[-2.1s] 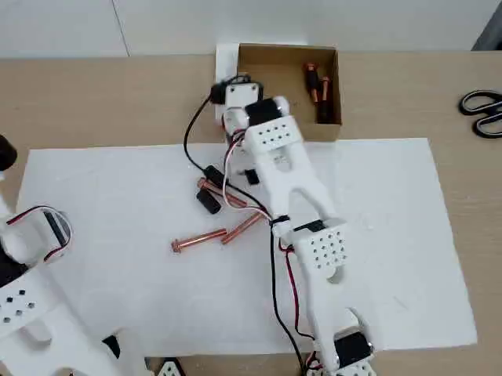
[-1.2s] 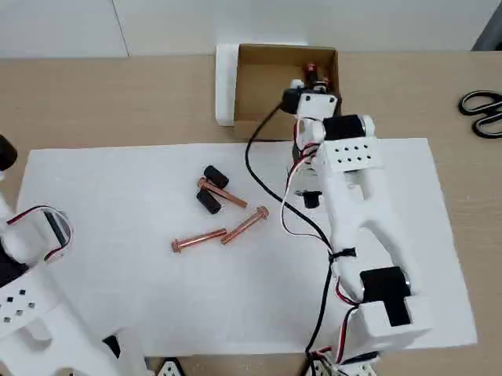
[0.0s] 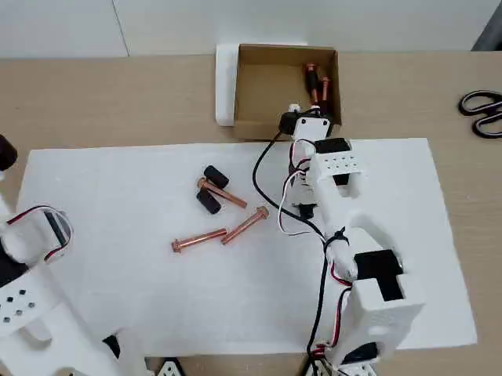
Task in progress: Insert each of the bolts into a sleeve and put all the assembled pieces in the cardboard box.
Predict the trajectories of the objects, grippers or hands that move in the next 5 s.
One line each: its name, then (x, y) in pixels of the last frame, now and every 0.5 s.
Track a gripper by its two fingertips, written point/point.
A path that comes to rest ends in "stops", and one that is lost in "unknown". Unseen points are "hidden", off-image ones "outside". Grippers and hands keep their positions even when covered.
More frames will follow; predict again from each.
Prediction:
left gripper: (49, 226)/(63, 217) (49, 226)/(63, 217) (49, 226)/(63, 217) (49, 226)/(63, 217) (49, 226)/(63, 217) (49, 226)/(63, 217) (49, 226)/(63, 217) (78, 221)/(94, 217) (152, 208)/(171, 219) (214, 200)/(235, 220) (241, 204)/(262, 223)
right gripper: (299, 207)/(314, 204) (298, 207)/(314, 205) (297, 208)/(315, 206) (297, 208)/(315, 206) (299, 208)/(315, 205) (300, 208)/(316, 206) (301, 210)/(317, 208) (317, 214)/(333, 213) (356, 219)/(371, 219) (397, 224)/(412, 227) (425, 228)/(440, 233)

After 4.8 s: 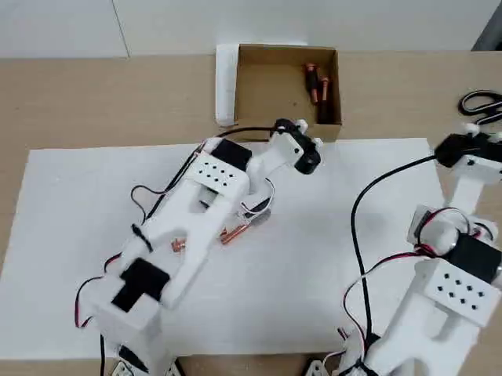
copper bolt: (246, 225) (246, 225) (252, 208) (258, 191) (269, 181) (295, 198) (295, 198) hidden hidden (297, 200) hidden
copper bolt: (198, 240) (198, 240) (198, 237) (197, 234) (198, 231) (202, 232) (201, 227) (201, 228) (201, 229) stops
left gripper: (239, 200)/(261, 221) (245, 209)/(262, 226) (250, 194)/(265, 208) (256, 178)/(267, 189) (259, 166)/(268, 175) (256, 168)/(266, 179) (268, 178)/(283, 198) (281, 183)/(294, 204) (293, 188)/(305, 209) (300, 193)/(308, 208) (308, 188)/(313, 199)
right gripper: (424, 228)/(439, 233) (426, 228)/(441, 233) (426, 228)/(441, 233) (426, 228)/(441, 233) (425, 228)/(440, 234) (423, 231)/(438, 236) (423, 233)/(438, 239) (430, 236)/(444, 243) (437, 239)/(450, 247) stops

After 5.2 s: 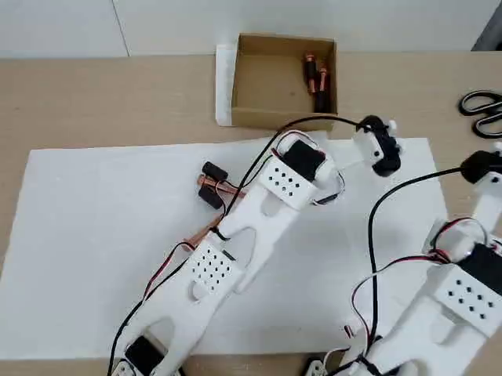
copper bolt: hidden (267, 114) (250, 106) (197, 76) (168, 123) (160, 156) (157, 180) (154, 204) (152, 208) (151, 202) (152, 181)
left gripper: (311, 183)/(318, 194) (279, 130)/(289, 138) (249, 95)/(260, 101) (194, 63)/(209, 67) (162, 110)/(178, 112) (155, 143)/(170, 145) (152, 169)/(165, 170) (149, 194)/(160, 195) (147, 197)/(158, 197) (146, 190)/(157, 190) (146, 166)/(159, 166)
right gripper: (439, 240)/(453, 249) (439, 240)/(453, 249) (429, 235)/(444, 241) (395, 226)/(410, 229) (381, 223)/(397, 225) (380, 224)/(395, 225) (380, 224)/(395, 226) (380, 225)/(395, 226) (380, 225)/(395, 226) (378, 223)/(394, 224) (372, 212)/(390, 213)

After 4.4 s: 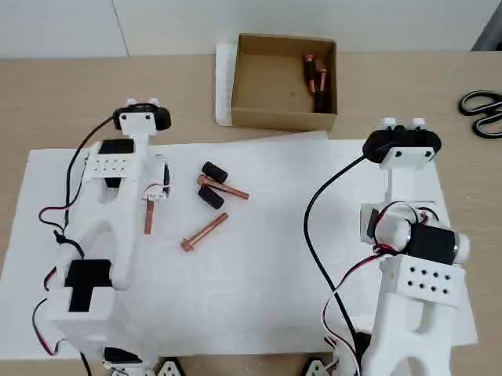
black sleeve: hidden hidden hidden (367, 195) (338, 203) (290, 205) (283, 211) (280, 213) (277, 216) (276, 219) (275, 220)
copper bolt: (151, 206) (151, 185) (152, 163) (159, 144) (195, 135) (243, 146) (253, 144) (247, 148) (259, 164) (270, 175) (270, 177)
left gripper: (146, 194)/(157, 195) (146, 170)/(159, 171) (145, 147)/(161, 147) (152, 125)/(169, 125) (189, 117)/(207, 119) (237, 131)/(254, 134) (247, 125)/(263, 128) (238, 127)/(254, 130) (252, 146)/(268, 148) (264, 157)/(279, 159) (264, 159)/(279, 162)
right gripper: (380, 225)/(395, 226) (373, 214)/(391, 215) (366, 204)/(386, 204) (356, 197)/(378, 196) (328, 204)/(349, 202) (280, 207)/(300, 201) (273, 213)/(293, 207) (271, 215)/(290, 209) (267, 219)/(286, 212) (265, 223)/(285, 216) (265, 224)/(284, 216)

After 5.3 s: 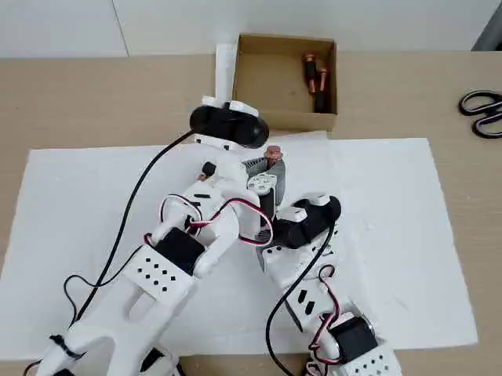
black sleeve: (276, 220) (280, 219) (280, 219) (282, 219) (282, 219) (281, 219) (283, 219) (282, 218) (304, 212) (326, 152) (339, 57)
copper bolt: (271, 179) (275, 180) (275, 186) (277, 195) (278, 199) (277, 205) (279, 211) (280, 217) (303, 210) hidden hidden
left gripper: (266, 161)/(281, 163) (269, 162)/(284, 165) (268, 169)/(283, 172) (272, 182)/(286, 185) (273, 185)/(288, 189) (270, 193)/(285, 197) (268, 195)/(287, 203) (244, 171)/(275, 177) (150, 166)/(184, 168) (94, 186)/(127, 188) (88, 207)/(121, 210)
right gripper: (265, 224)/(285, 216) (269, 222)/(289, 215) (269, 222)/(289, 215) (272, 220)/(291, 213) (272, 219)/(291, 212) (271, 220)/(290, 213) (272, 219)/(292, 212) (271, 218)/(291, 212) (293, 211)/(314, 207) (316, 151)/(336, 148) (328, 58)/(349, 55)

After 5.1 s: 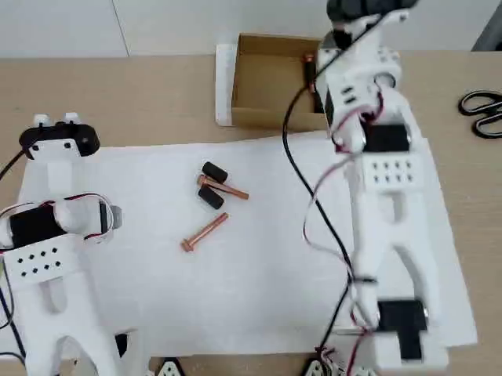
cardboard box: (285, 83) (285, 83) (285, 83) (285, 83) (285, 83) (285, 83) (285, 83) (282, 81) (277, 80) (271, 80) (269, 79)
copper bolt in black sleeve: (311, 74) hidden hidden hidden (311, 74) (311, 74) (311, 74) (306, 70) (300, 69) (293, 68) (289, 67)
copper bolt in black sleeve: (322, 91) hidden hidden hidden (322, 91) (322, 91) (322, 91) (318, 87) (312, 85) (307, 83) (305, 83)
right gripper: (331, 40)/(351, 36) (292, 52)/(307, 49) (279, 64)/(294, 61) (267, 77)/(282, 73) (256, 86)/(270, 81) (247, 89)/(262, 83) (242, 94)/(260, 87) (239, 93)/(262, 86) (233, 93)/(258, 86) (228, 94)/(253, 87) (226, 94)/(252, 89)

